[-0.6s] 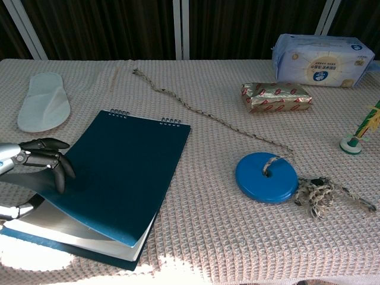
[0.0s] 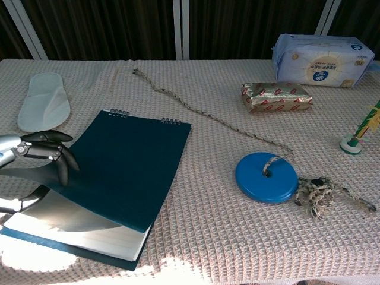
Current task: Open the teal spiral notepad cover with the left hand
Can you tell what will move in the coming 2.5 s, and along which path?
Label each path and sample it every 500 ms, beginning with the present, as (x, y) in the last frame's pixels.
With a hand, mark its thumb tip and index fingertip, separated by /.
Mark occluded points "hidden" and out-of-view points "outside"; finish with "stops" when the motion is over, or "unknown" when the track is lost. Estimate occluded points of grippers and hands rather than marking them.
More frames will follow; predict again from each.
teal spiral notepad cover: (118, 166) (126, 121) (144, 76) (153, 75) (164, 90) (164, 90)
left robot hand: (50, 185)/(64, 185) (89, 113)/(100, 103) (133, 43)/(138, 36) (130, 23)/(135, 13) (125, 14)/(131, 4) outside

